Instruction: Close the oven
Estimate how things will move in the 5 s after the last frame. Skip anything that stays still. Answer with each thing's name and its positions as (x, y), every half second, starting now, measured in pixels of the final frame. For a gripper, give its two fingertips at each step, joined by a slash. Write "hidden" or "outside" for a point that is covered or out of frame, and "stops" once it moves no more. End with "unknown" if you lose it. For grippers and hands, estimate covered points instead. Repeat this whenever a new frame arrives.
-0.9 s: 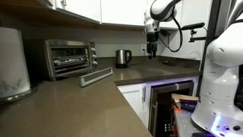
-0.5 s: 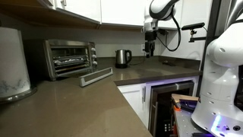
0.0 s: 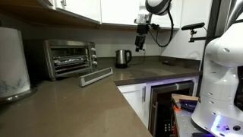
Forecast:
black robot gripper: (137, 52)/(141, 50) (126, 51)/(128, 50) (121, 53)/(123, 52) (117, 55)/(119, 54) (113, 57)/(114, 57) (107, 64)/(108, 64) (102, 70)/(103, 70) (100, 74)/(101, 73) (100, 74)/(101, 74) (100, 74)/(101, 74) (100, 72)/(101, 71)

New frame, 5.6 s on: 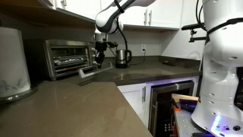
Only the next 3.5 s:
glass toaster oven door with silver handle: (85, 71) (83, 66) (80, 63) (79, 61) (78, 60) (76, 59) (74, 58) (72, 57)
black robot gripper: (99, 68)/(100, 68) (99, 60)/(101, 60) (98, 55)/(100, 54) (97, 51)/(98, 50) (96, 49)/(97, 48) (94, 45)/(96, 45) (91, 40)/(93, 40) (85, 32)/(86, 31)

